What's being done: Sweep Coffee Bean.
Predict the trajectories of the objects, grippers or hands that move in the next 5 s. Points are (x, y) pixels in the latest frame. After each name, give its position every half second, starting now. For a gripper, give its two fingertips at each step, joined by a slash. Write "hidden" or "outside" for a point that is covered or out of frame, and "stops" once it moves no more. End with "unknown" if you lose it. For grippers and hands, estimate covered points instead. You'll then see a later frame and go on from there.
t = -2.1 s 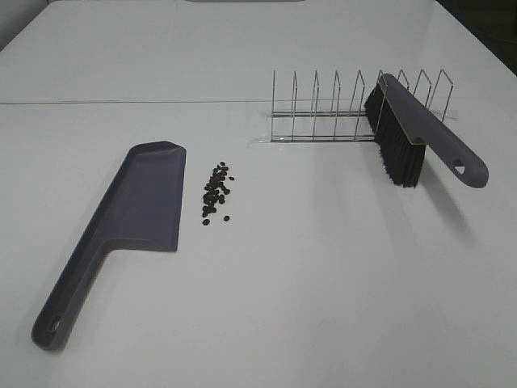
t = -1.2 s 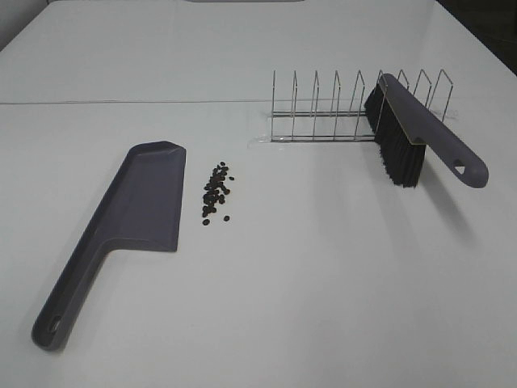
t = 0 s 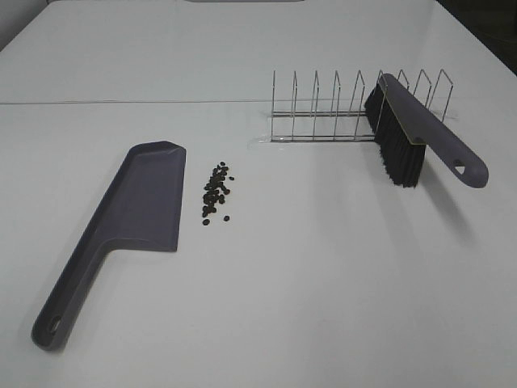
left gripper: outside outside outside outside outside outside outside outside outside (39, 249)/(93, 250) (53, 257)/(99, 259)

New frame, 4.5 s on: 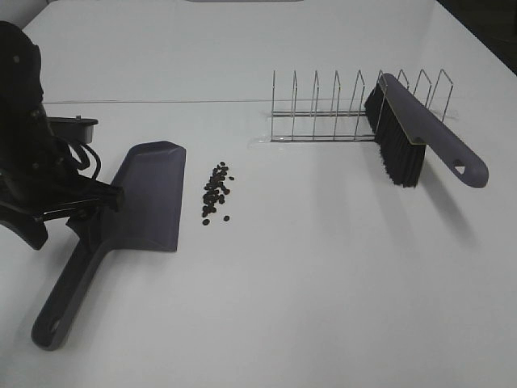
gray dustpan: (123, 226) (126, 226) (128, 226) (130, 224) (122, 185) (113, 164) stops
left gripper: (38, 249)/(93, 250) (52, 257)/(98, 259) (66, 264)/(104, 268) (79, 269)/(109, 274) (69, 234)/(100, 238) (57, 215)/(90, 219) stops
right gripper: outside outside outside outside outside outside outside outside outside (395, 107)/(429, 103) (392, 128)/(421, 122)

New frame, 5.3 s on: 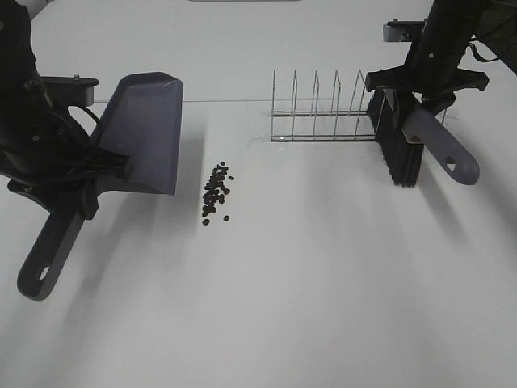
gray dustpan: (114, 166) (114, 166) (111, 164) (102, 200) (109, 231) (119, 239) stops
gray hand brush with black bristles: (415, 131) (442, 70) (464, 71) (428, 170) (411, 195) (385, 213) (325, 207) (263, 202) (269, 173) (275, 144) (317, 118)
pile of coffee beans: (216, 192) (216, 192) (216, 192) (216, 192) (216, 192) (216, 192) (214, 193) (205, 196) (183, 203) (160, 211) (146, 215)
left gripper: (57, 215)/(90, 220) (56, 215)/(89, 220) (53, 212)/(86, 217) (43, 248)/(76, 253) (52, 277)/(83, 284) (61, 285)/(91, 293) stops
right gripper: (397, 129)/(422, 123) (421, 68)/(450, 61) (442, 69)/(475, 61) (398, 171)/(431, 161) (381, 187)/(411, 177) (351, 203)/(379, 193) (292, 202)/(316, 190) (231, 196)/(256, 183) (237, 168)/(263, 155) (243, 140)/(270, 126) (287, 115)/(316, 102)

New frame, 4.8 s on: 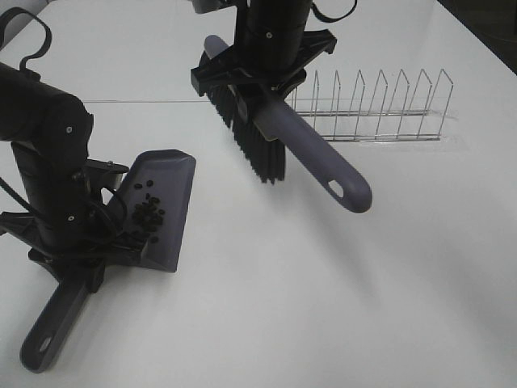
gray hand brush with black bristles: (279, 127) (375, 104) (460, 93) (470, 152) (445, 149) (439, 142) (437, 132) (432, 131) (428, 132) (428, 135) (428, 137)
right gripper: (246, 123)/(275, 109) (348, 104)/(379, 92) (439, 96)/(471, 86) (448, 151)/(481, 142) (424, 150)/(453, 140) (415, 143)/(442, 134) (414, 131)/(440, 122) (411, 128)/(437, 119) (408, 127)/(433, 120) (408, 130)/(433, 122) (406, 132)/(434, 124)

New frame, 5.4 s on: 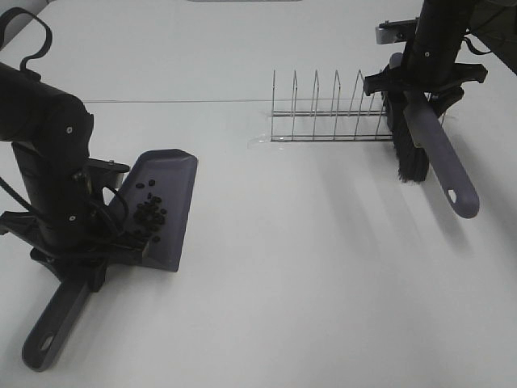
gray dustpan: (124, 239) (124, 239) (124, 239) (124, 239) (124, 239) (124, 239) (124, 239) (124, 239) (124, 239) (124, 239) (130, 227)
gray hand brush with black bristles: (424, 136) (429, 146) (414, 153) (413, 152) (429, 150) (421, 140) (414, 133) (411, 130) (404, 132) (410, 133) (410, 133)
pile of coffee beans: (148, 214) (148, 214) (148, 214) (148, 214) (148, 214) (148, 214) (148, 214) (148, 214) (148, 214) (148, 214) (152, 202)
left gripper: (65, 285)/(95, 292) (65, 285)/(95, 292) (65, 285)/(95, 292) (65, 285)/(95, 292) (65, 285)/(95, 292) (65, 285)/(95, 292) (65, 285)/(95, 292) (65, 285)/(95, 292) (65, 285)/(95, 292) (66, 284)/(96, 291) (73, 274)/(104, 280)
right gripper: (393, 128)/(432, 121) (387, 130)/(437, 119) (388, 128)/(428, 123) (391, 129)/(417, 125) (399, 128)/(423, 122) (397, 113)/(421, 108) (391, 108)/(414, 104) (388, 104)/(413, 100) (380, 105)/(422, 102) (386, 74)/(439, 71) (407, 60)/(461, 59)

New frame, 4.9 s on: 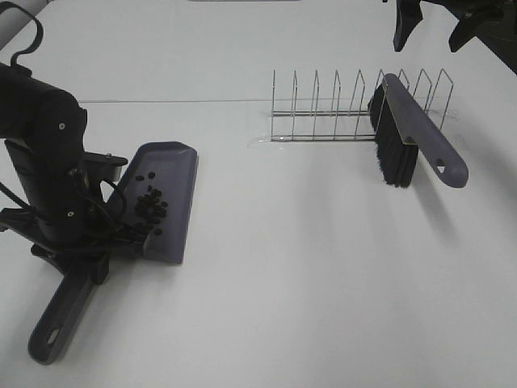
gray dustpan: (127, 232) (153, 196) (170, 207) (184, 220) (186, 224) stops
pile of coffee beans: (149, 207) (168, 174) (183, 183) (196, 194) (194, 201) stops
left gripper: (69, 278)/(99, 285) (100, 251)/(132, 253) (117, 257)/(149, 261) (130, 264)/(163, 268) (98, 234)/(159, 242) (0, 186)/(65, 198) outside outside outside outside outside
right gripper: (397, 52)/(453, 52) (466, 112)/(513, 109) outside outside outside outside outside outside outside outside outside

